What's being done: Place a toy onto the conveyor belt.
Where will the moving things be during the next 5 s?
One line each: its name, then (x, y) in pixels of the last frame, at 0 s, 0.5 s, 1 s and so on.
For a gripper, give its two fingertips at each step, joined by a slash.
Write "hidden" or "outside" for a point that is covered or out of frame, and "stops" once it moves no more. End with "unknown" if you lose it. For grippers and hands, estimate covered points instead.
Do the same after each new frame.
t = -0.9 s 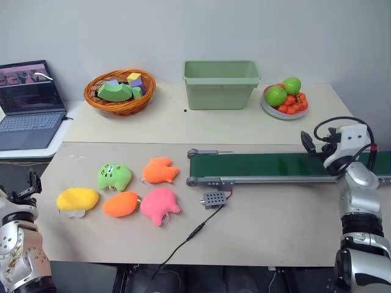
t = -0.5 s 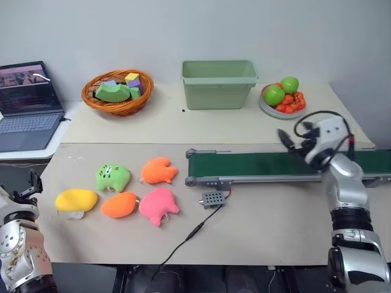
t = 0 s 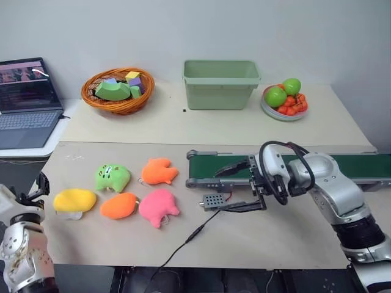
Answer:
yellow plush bee toy: (77, 200) (77, 200) (77, 200) (77, 200) (63, 128) (116, 98) (158, 132) (200, 166) (223, 165) (255, 162) (286, 161)
left gripper: (42, 172)/(13, 192) (50, 209)/(45, 214) (75, 192)/(73, 197) (77, 196)/(74, 200) (66, 129)/(63, 135) (120, 103)/(115, 112) (158, 132)/(151, 143) (195, 162)/(187, 175) (188, 146)/(186, 167) (162, 144)/(173, 164) (170, 157)/(178, 177)
right gripper: (218, 209)/(214, 176) (214, 204)/(211, 174) (214, 200)/(212, 169) (215, 199)/(212, 168) (214, 196)/(214, 167) (218, 189)/(222, 163) (230, 179)/(237, 154) (241, 170)/(252, 146) (241, 169)/(252, 146) (242, 167)/(255, 144) (245, 166)/(257, 144)

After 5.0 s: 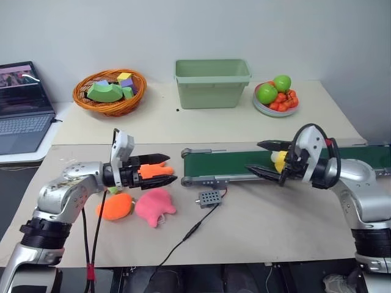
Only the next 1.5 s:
yellow plush bee toy: (286, 161) (320, 159) (355, 158) (380, 157)
left gripper: (170, 157)/(178, 177) (173, 158)/(180, 180) (176, 158)/(182, 182) (177, 158)/(183, 184)

